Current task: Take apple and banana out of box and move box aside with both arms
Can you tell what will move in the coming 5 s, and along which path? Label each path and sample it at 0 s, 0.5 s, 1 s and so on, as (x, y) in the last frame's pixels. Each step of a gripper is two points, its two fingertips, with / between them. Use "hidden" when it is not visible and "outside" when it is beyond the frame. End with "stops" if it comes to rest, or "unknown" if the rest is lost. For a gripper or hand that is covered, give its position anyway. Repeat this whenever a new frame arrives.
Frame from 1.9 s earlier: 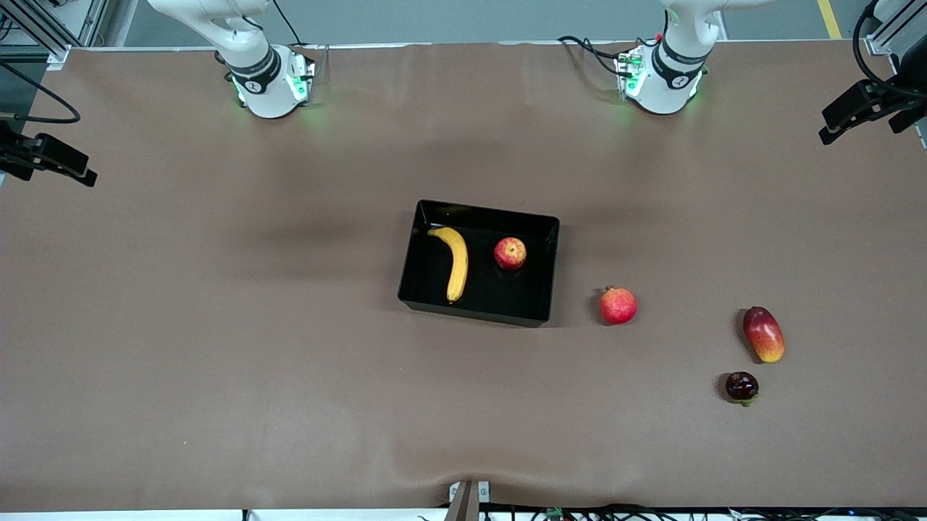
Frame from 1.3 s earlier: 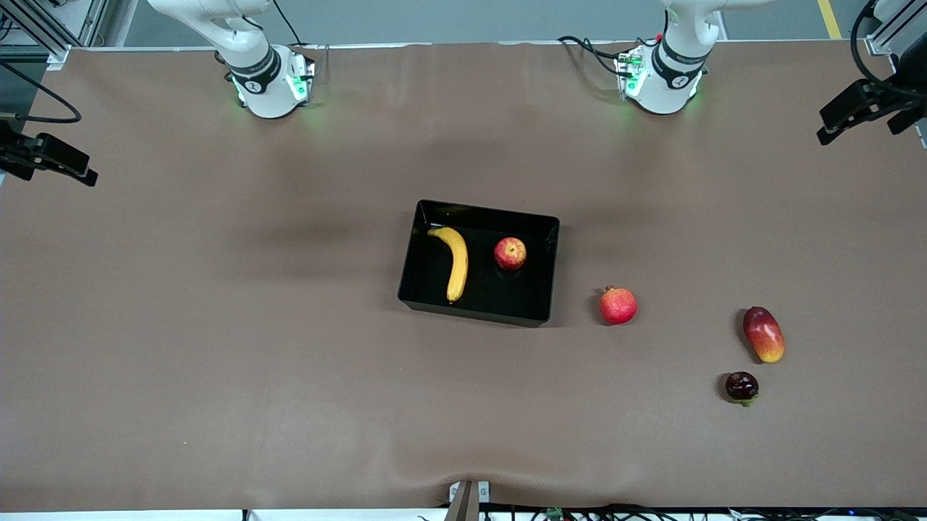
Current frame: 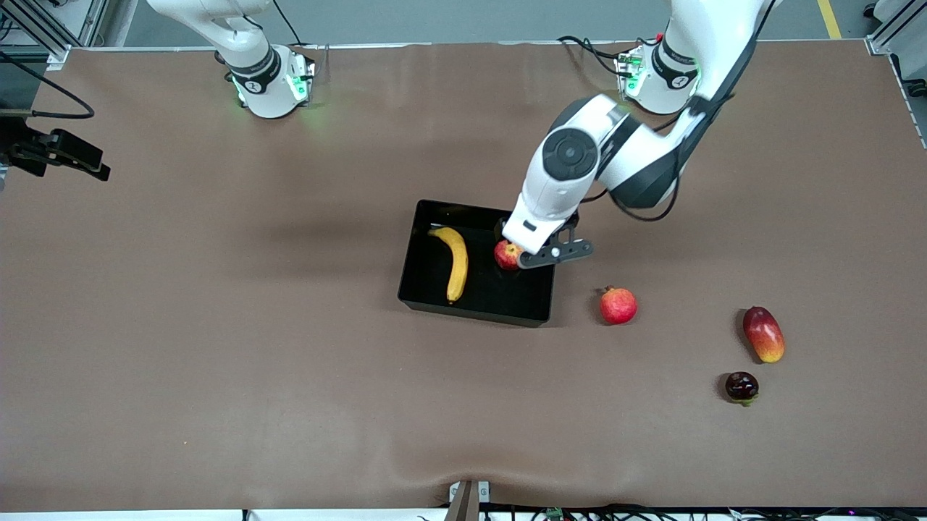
red apple: (510, 253) hidden hidden hidden hidden hidden (709, 285) (713, 288) stops
robot's left gripper: (509, 240)/(551, 232) (497, 255)/(535, 245) (490, 262)/(525, 250) (494, 262)/(522, 253) (570, 266)/(604, 255) (681, 288)/(712, 278) (700, 294)/(728, 285) (705, 295)/(732, 287) (704, 298)/(742, 288) (623, 269)/(668, 266) (491, 244)/(534, 243)
robot's right gripper: (47, 171)/(106, 175) (47, 171)/(106, 175) (47, 171)/(106, 175) (50, 170)/(109, 174) (52, 169)/(111, 173) (59, 173)/(117, 176) (58, 173)/(116, 177) (55, 180)/(114, 184) (66, 196)/(125, 198) (43, 196)/(103, 200) (44, 191)/(103, 196)

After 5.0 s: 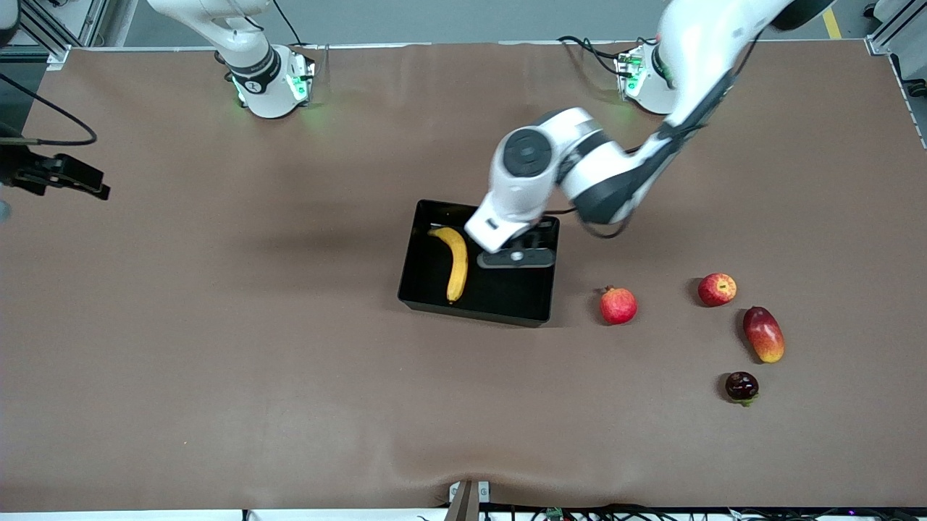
yellow banana: (455, 260) (455, 260) (453, 262) (451, 264) (477, 268) (577, 280) (663, 299) (679, 319) (674, 337) stops
robot's left gripper: (487, 245)/(530, 244) (442, 261)/(481, 259) (436, 266)/(471, 264) (444, 267)/(459, 265) (453, 267)/(470, 264) (585, 283)/(605, 281) (678, 304)/(697, 305) (682, 326)/(699, 329) (672, 343)/(688, 346) (681, 351)/(719, 357) (748, 320)/(804, 321)
robot's right gripper: (46, 191)/(104, 195) (93, 177)/(146, 179) (94, 168)/(146, 171) (97, 181)/(147, 181) (158, 240)/(207, 233) (208, 273)/(252, 264) (288, 279)/(332, 270) (369, 262)/(409, 256) (374, 269)/(412, 264) (386, 270)/(423, 266) (402, 271)/(412, 271)

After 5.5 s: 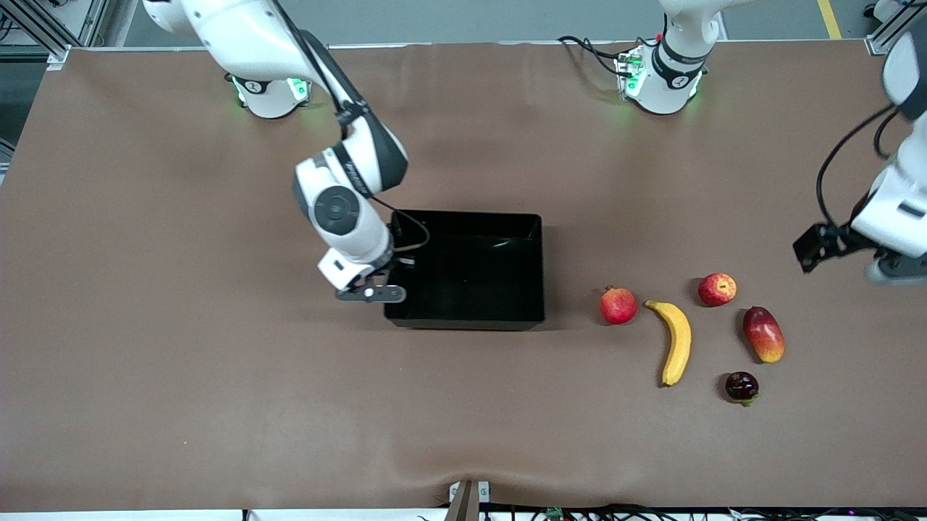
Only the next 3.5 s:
black box: (465, 269) (378, 276) (259, 295) (202, 297) (200, 308) stops
robot's left gripper: (807, 267)/(875, 261) (805, 213)/(874, 206) (805, 175)/(871, 168) (801, 176)/(866, 168) (795, 183)/(858, 176) (799, 185)/(862, 177) (808, 186)/(870, 177) (808, 186)/(870, 176)
robot's right gripper: (391, 274)/(392, 274) (302, 284)/(304, 284) (188, 300)/(190, 300) (136, 305)/(137, 305) (132, 312)/(136, 312) (91, 329)/(126, 326) (81, 278)/(131, 274) (69, 214)/(123, 214)

